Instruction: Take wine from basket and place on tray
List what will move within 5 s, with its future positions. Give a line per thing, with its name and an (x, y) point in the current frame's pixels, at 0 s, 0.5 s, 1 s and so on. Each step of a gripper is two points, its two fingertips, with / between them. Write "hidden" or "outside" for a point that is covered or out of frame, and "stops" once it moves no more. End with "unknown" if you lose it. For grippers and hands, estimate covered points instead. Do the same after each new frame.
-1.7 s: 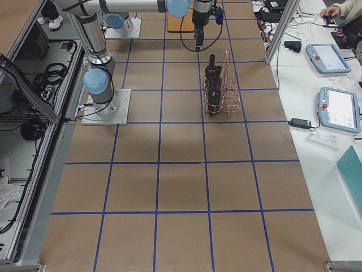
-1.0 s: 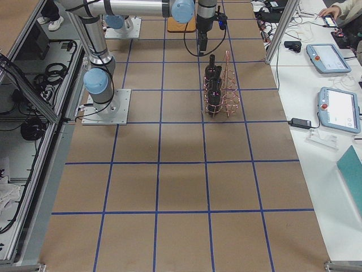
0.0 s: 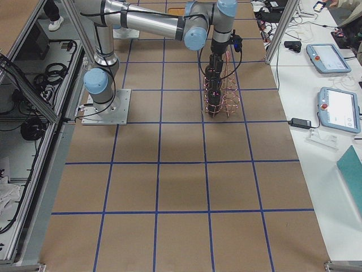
dark wine bottle: (215, 87) (215, 87) (215, 87) (214, 83) (204, 65) (196, 49) (190, 39) (185, 33) (185, 37) (185, 40) (185, 41)
right gripper: (215, 72)/(215, 68) (216, 72)/(216, 69) (217, 73)/(217, 69) (216, 69)/(216, 66) (206, 50)/(206, 47) (197, 33)/(197, 30) (190, 24)/(190, 21) (185, 19)/(185, 17) (185, 23)/(185, 21) (186, 25)/(186, 22) (188, 24)/(188, 21)

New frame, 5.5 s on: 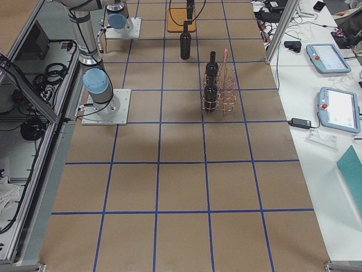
dark wine bottle: (186, 42) (186, 42) (186, 42) (186, 42) (186, 41) (191, 30) (189, 20) (183, 10) (180, 5) stops
right gripper: (190, 24)/(190, 20) (194, 32)/(194, 29) (198, 41)/(198, 37) (197, 42)/(197, 39) (196, 42)/(196, 38) (196, 41)/(196, 38) (195, 39)/(195, 36) (194, 37)/(194, 34) (193, 36)/(193, 32) (192, 35)/(192, 32) (190, 34)/(190, 31)
left gripper: outside outside (186, 26)/(186, 22) (186, 26)/(186, 23) (187, 25)/(187, 22) (192, 15)/(192, 13) outside outside outside outside outside

